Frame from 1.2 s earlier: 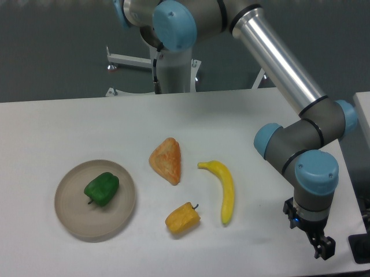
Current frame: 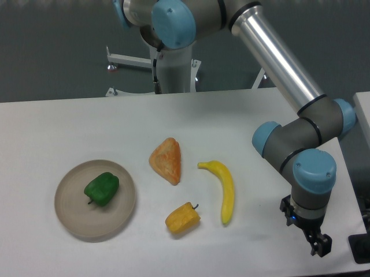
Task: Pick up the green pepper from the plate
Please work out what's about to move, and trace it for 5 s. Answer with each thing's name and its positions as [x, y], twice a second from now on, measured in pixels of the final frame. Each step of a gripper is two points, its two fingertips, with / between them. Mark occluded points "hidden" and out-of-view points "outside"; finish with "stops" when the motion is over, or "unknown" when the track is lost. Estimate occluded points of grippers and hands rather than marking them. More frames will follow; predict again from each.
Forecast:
gripper: [317, 255]/[293, 226] [288, 231]/[262, 207] [232, 205]/[203, 186] [175, 196]/[145, 183] [137, 193]/[109, 178] [127, 192]/[100, 176] [118, 191]/[93, 175] [114, 191]/[89, 174] [112, 191]/[87, 174] [105, 188]/[94, 181] [107, 186]/[98, 179]

